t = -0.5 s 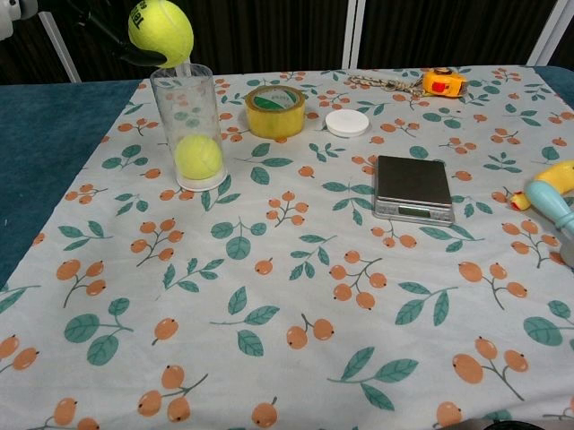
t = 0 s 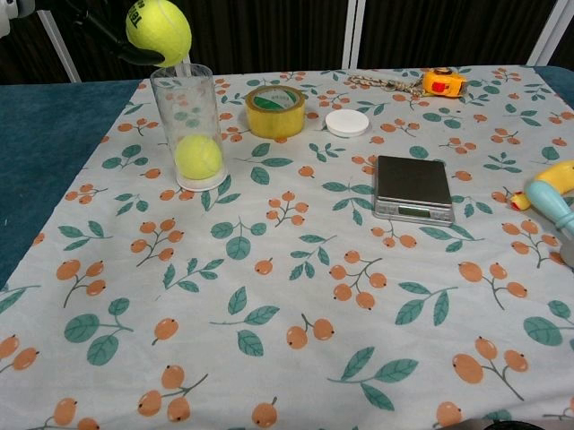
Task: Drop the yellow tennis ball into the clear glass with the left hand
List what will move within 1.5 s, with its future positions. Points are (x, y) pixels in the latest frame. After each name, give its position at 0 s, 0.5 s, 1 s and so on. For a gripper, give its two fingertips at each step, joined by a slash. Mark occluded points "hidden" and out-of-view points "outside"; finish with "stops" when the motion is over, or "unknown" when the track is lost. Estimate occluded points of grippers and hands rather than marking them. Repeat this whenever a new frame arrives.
yellow tennis ball with black lettering: (159, 32) (158, 33) (161, 42) (189, 116)
black robot gripper: (163, 58)/(173, 14) (162, 59)/(172, 15) (164, 68)/(177, 21) (165, 83)/(183, 6)

